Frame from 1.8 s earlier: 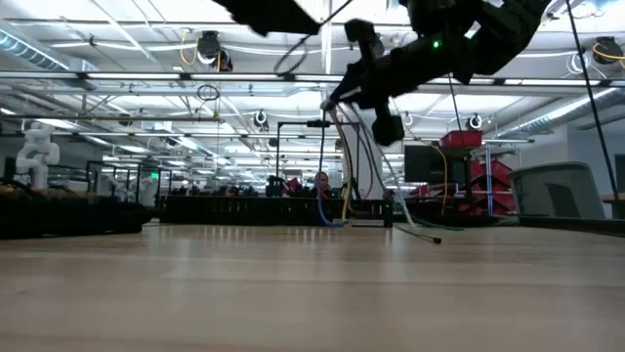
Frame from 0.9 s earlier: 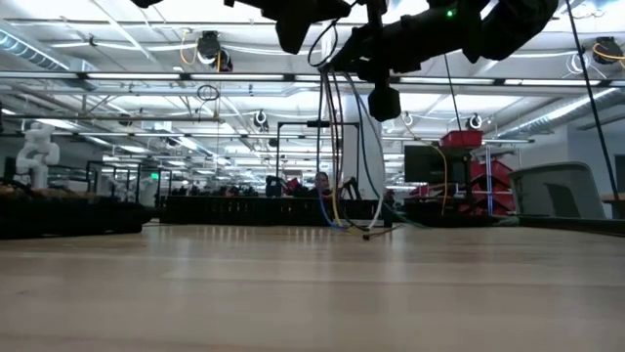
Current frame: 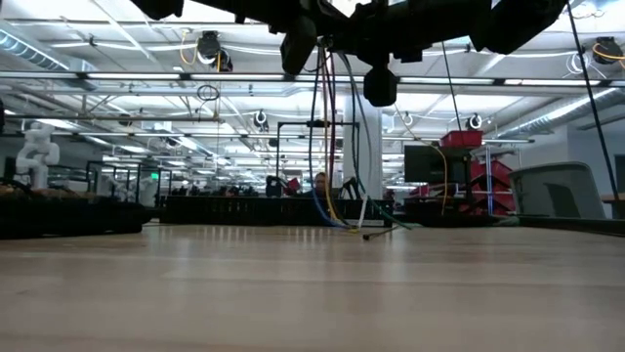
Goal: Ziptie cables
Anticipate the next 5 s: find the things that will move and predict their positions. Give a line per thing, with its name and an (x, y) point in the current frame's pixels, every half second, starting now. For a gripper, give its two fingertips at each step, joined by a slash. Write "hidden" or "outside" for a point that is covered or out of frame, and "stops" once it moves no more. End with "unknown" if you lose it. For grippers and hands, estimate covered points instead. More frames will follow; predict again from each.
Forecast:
multicoloured cable bundle: (337, 149) (337, 146) (337, 144) (337, 144) (336, 141) (336, 143) (335, 144) (335, 146) (333, 146) (323, 145) (317, 148)
looped black zip tie: (319, 52) (322, 47) (324, 42) (324, 41) (324, 37) (324, 35) (324, 34) (323, 33) (320, 34) (321, 30) (320, 26)
robot's left gripper: (350, 25)/(350, 25) (351, 20)/(351, 20) (354, 5)/(356, 12) (354, 3)/(357, 12) outside/(358, 3) outside outside outside/(357, 1) (352, 1)/(352, 1) stops
robot's right gripper: (327, 45)/(327, 45) (325, 41)/(325, 41) (325, 37)/(325, 37) (324, 35)/(324, 35) (324, 34)/(324, 34) (322, 40)/(322, 40) (323, 39)/(323, 39) (323, 37)/(323, 37) (324, 37)/(324, 37) (324, 27)/(323, 43) (322, 21)/(321, 45)

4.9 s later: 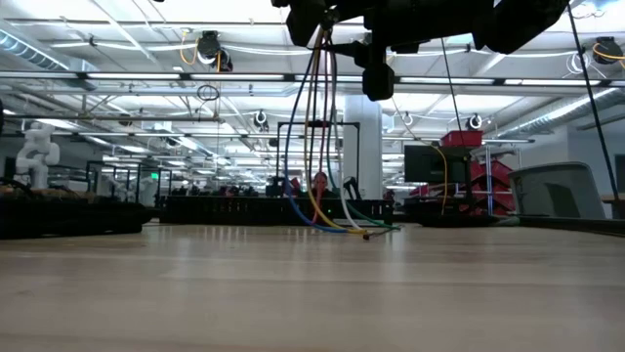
multicoloured cable bundle: (320, 144) (297, 175) (273, 205) (259, 224) (259, 224) (259, 224) (259, 224) (259, 224) (259, 224) (259, 223) (273, 223)
looped black zip tie: (320, 26) (314, 26) (308, 26) (300, 29) (287, 34) (240, 69) (163, 60) (96, 45) (90, 25) stops
straight black zip tie: (382, 232) (388, 232) (395, 232) stops
robot's left gripper: (351, 2)/(351, 2) (351, 2)/(351, 2) (351, 5)/(351, 5) (337, 14)/(337, 14) (320, 10)/(320, 10) (239, 72)/(239, 72) (160, 63)/(160, 63) (134, 49)/(134, 49) (127, 28)/(127, 28) stops
robot's right gripper: (322, 21)/(321, 45) (317, 14)/(317, 47) (306, 24)/(310, 62) (304, 49)/(312, 87) (317, 100)/(333, 130) (349, 165)/(374, 184) (266, 163)/(289, 194) (164, 179)/(197, 195) (171, 210)/(195, 224) (184, 262)/(185, 263) (256, 228)/(257, 228)

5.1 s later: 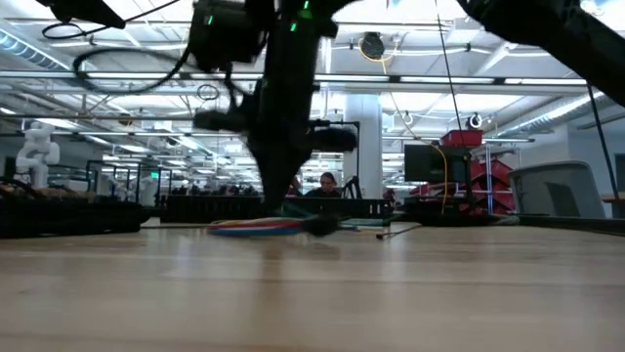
multicoloured cable bundle: (277, 224) (283, 162) (359, 149) (317, 178) (296, 206) (308, 231) (306, 231) (308, 231) (306, 230) (304, 230) (282, 230)
looped black zip tie: (93, 25) (97, 27) (106, 38) (102, 36) (98, 35) (94, 33) (92, 33) (86, 31) stops
straight black zip tie: (398, 232) (398, 232) (398, 232) (393, 234) (390, 236) (390, 236) (390, 236) (390, 236) (389, 236) (388, 236) (374, 236)
robot's left gripper: (129, 27)/(129, 27) (134, 28)/(134, 28) (144, 38)/(144, 38) (143, 36)/(143, 36) (139, 32)/(139, 32) (137, 30)/(137, 30) stops
robot's right gripper: (275, 209)/(275, 209) (305, 82)/(305, 82) (386, 61)/(386, 61) (257, 124)/(257, 124) (247, 147)/(252, 154) (238, 158)/(278, 198) (160, 199)/(214, 230) (162, 234)/(221, 248) (186, 258)/(233, 265) (191, 255)/(230, 261) (144, 245)/(200, 262)

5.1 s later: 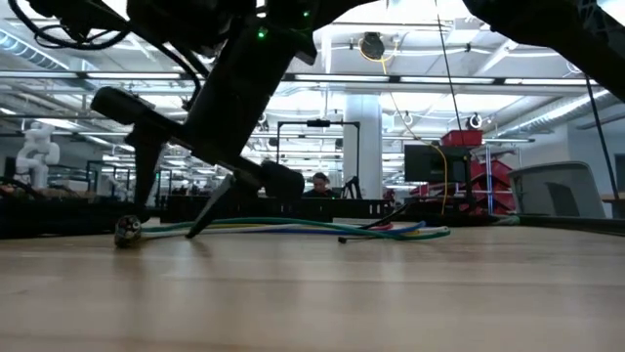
multicoloured cable bundle: (278, 230) (274, 228) (281, 229) (302, 229) (342, 229) (387, 227) (405, 228) stops
looped black zip tie: (86, 32) (83, 32) (82, 32) (79, 32) (76, 30) stops
straight black zip tie: (371, 237) (353, 237) (357, 236) (369, 233) (389, 231) (411, 229) (420, 228) stops
robot's left gripper: (133, 29)/(133, 29) (132, 29)/(132, 29) (131, 29)/(131, 29) (131, 29)/(131, 29) (127, 27)/(127, 27) stops
robot's right gripper: (154, 260)/(204, 275) (167, 295)/(173, 296) (197, 300)/(197, 300) (260, 278)/(260, 278) (321, 246)/(321, 246) (443, 222)/(443, 222) (418, 236)/(421, 236) (386, 221)/(420, 237) (377, 203)/(410, 218) (363, 198)/(388, 208) (389, 240)/(402, 232)

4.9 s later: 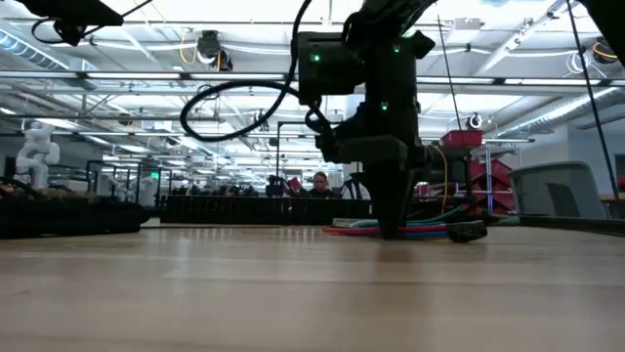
multicoloured cable bundle: (404, 229) (404, 229) (403, 229) (393, 221) (356, 184) (363, 169) (349, 159) (335, 149) (326, 141) (322, 152) (319, 158)
looped black zip tie: (72, 27) (75, 28) (77, 29) (84, 29) (118, 33) (156, 49) (177, 46) (198, 43) (215, 52) (254, 45) (262, 50)
straight black zip tie: (420, 228) (420, 228) (420, 228) (417, 228) (403, 227) (391, 227) (390, 227) (390, 227) (390, 227) (393, 227) (400, 228)
robot's left gripper: (126, 22)/(126, 22) (126, 23)/(126, 23) (127, 26)/(127, 26) (127, 26)/(127, 26) (145, 27)/(145, 27) (187, 33)/(187, 33) (269, 1)/(269, 1) outside (215, 74)/(215, 74) (264, 39)/(264, 39) (281, 32)/(281, 32)
robot's right gripper: (388, 238)/(401, 230) (393, 257)/(408, 251) (389, 263)/(396, 261) (374, 223)/(374, 223) (332, 114)/(332, 114) (332, 94)/(332, 94) (310, 109)/(310, 109) (300, 73)/(300, 73) (312, 41)/(312, 41) (303, 57)/(303, 57) (304, 72)/(304, 72)

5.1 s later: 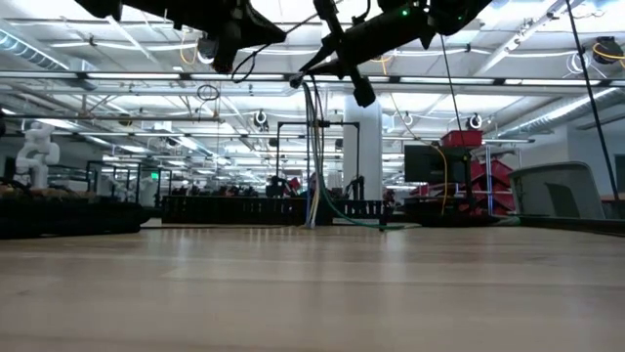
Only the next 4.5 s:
multicoloured cable bundle: (318, 158) (315, 156) (315, 145) (319, 141) (319, 139) (318, 136) (314, 133) stops
looped black zip tie: (262, 52) (281, 5) (240, 52) (248, 34) (263, 36) (274, 39) (276, 41) (283, 33) stops
robot's left gripper: (285, 35)/(285, 35) outside (239, 52)/(239, 52) (245, 34)/(245, 34) (248, 38)/(248, 38) (272, 35)/(272, 35) (270, 35)/(270, 35) (281, 21)/(281, 21) stops
robot's right gripper: (302, 72)/(303, 72) (300, 68)/(300, 68) (299, 49)/(299, 49) (305, 50)/(305, 50) (305, 42)/(305, 42) (305, 42)/(305, 42) (303, 38)/(303, 38) (300, 37)/(300, 37) (297, 34)/(297, 34) (294, 37)/(294, 37)

